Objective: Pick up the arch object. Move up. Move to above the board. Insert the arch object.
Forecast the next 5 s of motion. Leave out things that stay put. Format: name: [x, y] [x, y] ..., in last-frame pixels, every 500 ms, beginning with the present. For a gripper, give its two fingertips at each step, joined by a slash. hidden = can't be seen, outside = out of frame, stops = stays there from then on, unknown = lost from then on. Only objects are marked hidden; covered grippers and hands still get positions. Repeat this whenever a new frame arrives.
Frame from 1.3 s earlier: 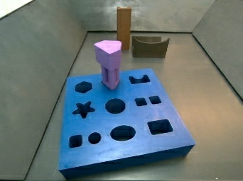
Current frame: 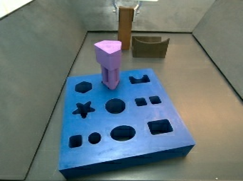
brown arch block: [125, 28] [126, 25] [126, 22] [127, 17] [132, 5] [137, 0] hidden hidden hidden hidden hidden
gripper: [132, 22]/[122, 21] [133, 20]/[123, 20] [133, 19]/[123, 19] [134, 10]/[123, 10] outside outside outside outside outside outside outside

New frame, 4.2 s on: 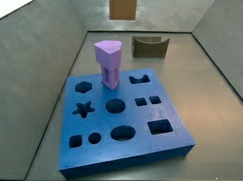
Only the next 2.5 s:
brown arch block: hidden hidden hidden [147, 40] [145, 48] [145, 49]
gripper: outside outside [160, 4]/[141, 4] [159, 32]/[142, 32] [157, 40]/[140, 40] [155, 41]/[140, 41]

